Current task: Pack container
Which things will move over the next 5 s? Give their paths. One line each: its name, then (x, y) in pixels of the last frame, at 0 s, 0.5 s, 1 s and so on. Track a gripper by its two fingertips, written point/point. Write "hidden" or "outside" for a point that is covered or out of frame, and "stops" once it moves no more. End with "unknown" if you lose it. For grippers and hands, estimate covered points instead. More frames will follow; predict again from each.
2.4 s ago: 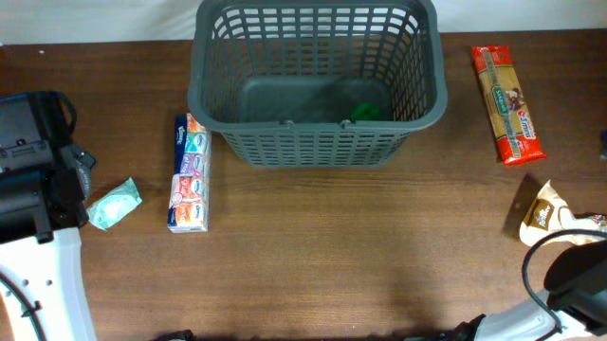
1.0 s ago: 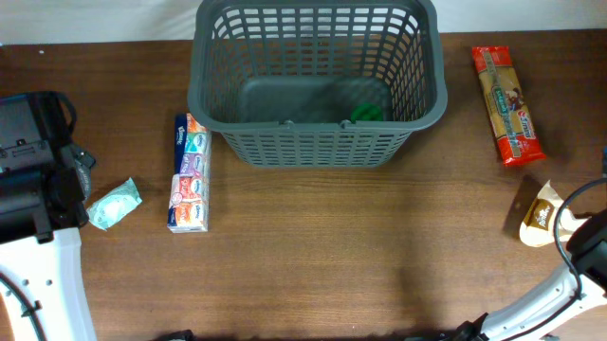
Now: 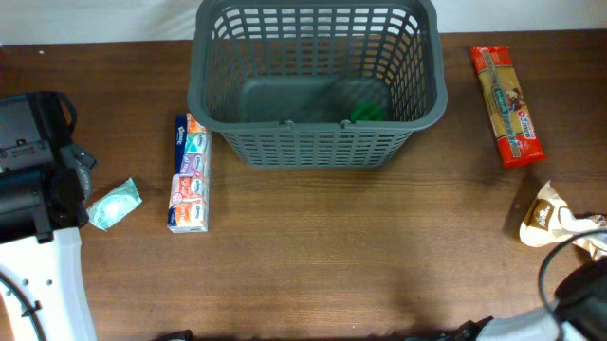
cream and brown snack pouch: (565, 224) (565, 224) (565, 224) (565, 224) (565, 224) (565, 224) (566, 222) (579, 199) (590, 177) hidden (393, 31)
robot's right gripper: outside outside (575, 216)/(572, 255) (574, 213)/(571, 252) (574, 213)/(571, 251) (573, 213)/(570, 251) (565, 226)/(563, 238) (559, 224)/(559, 225) outside outside outside

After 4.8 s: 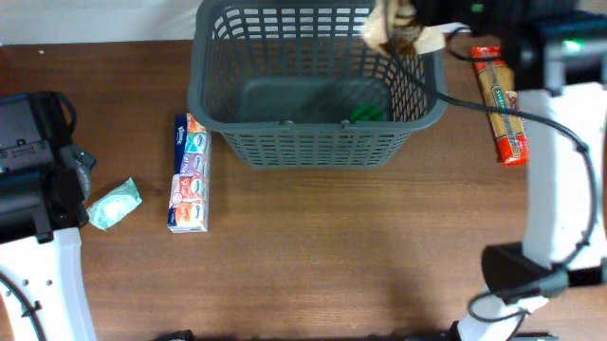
cream and brown snack pouch: (400, 19) (381, 49) (379, 61) (376, 74) (368, 83) (336, 103) (327, 108) stops
robot's right gripper: outside (367, 35)/(367, 35) (372, 58)/(374, 58) (368, 69)/(376, 70) (362, 69)/(385, 71) (358, 18)/(400, 19) (431, 16)/(486, 18) (523, 18)/(591, 16) (500, 90)/(546, 81) (509, 61)/(558, 51) (509, 76)/(555, 72)

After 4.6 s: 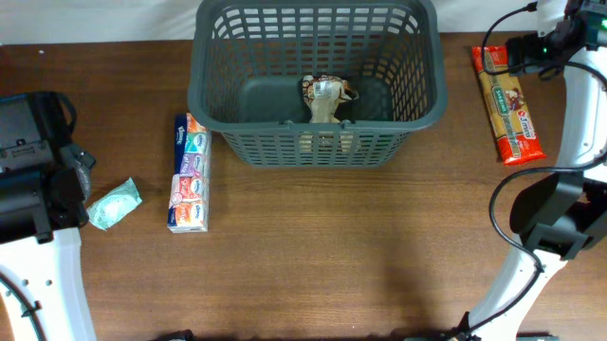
red spaghetti packet: (507, 105) (507, 105) (507, 105) (507, 105) (507, 105) (507, 105) (507, 105) (507, 105) (507, 105) (507, 102) (522, 75)
robot's right gripper: (511, 62)/(560, 52) (507, 79)/(552, 75) (501, 104)/(542, 98) (514, 122)/(555, 118) (487, 113)/(525, 104) (485, 122)/(523, 115) (488, 122)/(527, 116) (488, 120)/(526, 115) (486, 122)/(524, 118) (497, 122)/(509, 121) (507, 115)/(509, 115)

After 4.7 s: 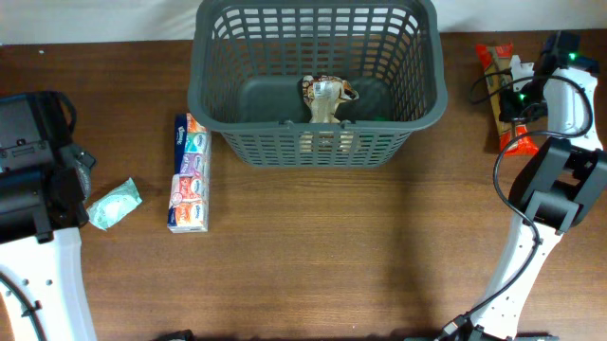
red spaghetti packet: (507, 99) (533, 58) (558, 17) (427, 24) (383, 46) (375, 52) (358, 81) (303, 108) stops
robot's right gripper: (505, 118)/(507, 118) (523, 90)/(525, 90) outside outside (376, 44)/(379, 44) (371, 61)/(374, 60) (366, 74)/(381, 70) (360, 30)/(401, 18) outside outside outside

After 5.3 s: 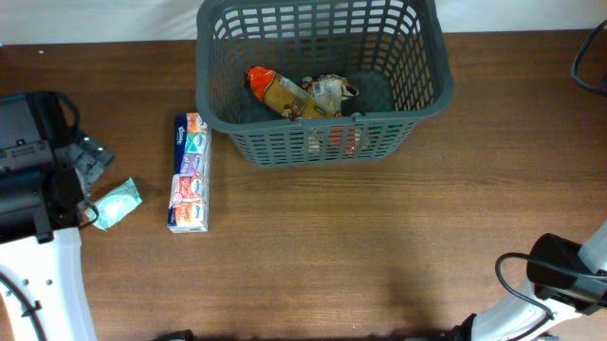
robot's left gripper: (43, 206)/(86, 156) (95, 168)/(141, 131) (119, 154)/(168, 137) (152, 163)/(197, 158) (165, 169)/(208, 165) (169, 178)/(212, 175) (172, 170)/(214, 165) (174, 174)/(216, 169) stops

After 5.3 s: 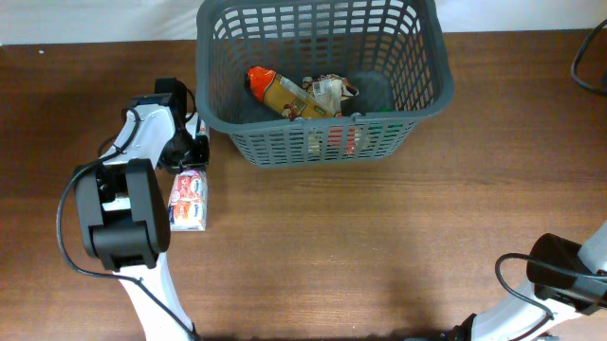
multicolour tissue multipack: (189, 172) (181, 175) (197, 113) (214, 51) (260, 25) (280, 58) (288, 82) (288, 92) stops
robot's left gripper: (189, 171)/(200, 170) (179, 178)/(186, 176) (100, 130)/(109, 127) outside outside (289, 29)/(298, 30) (288, 60)/(299, 61) (271, 60)/(316, 63) (254, 12)/(312, 11) (182, 50)/(240, 23) (88, 65)/(122, 9)

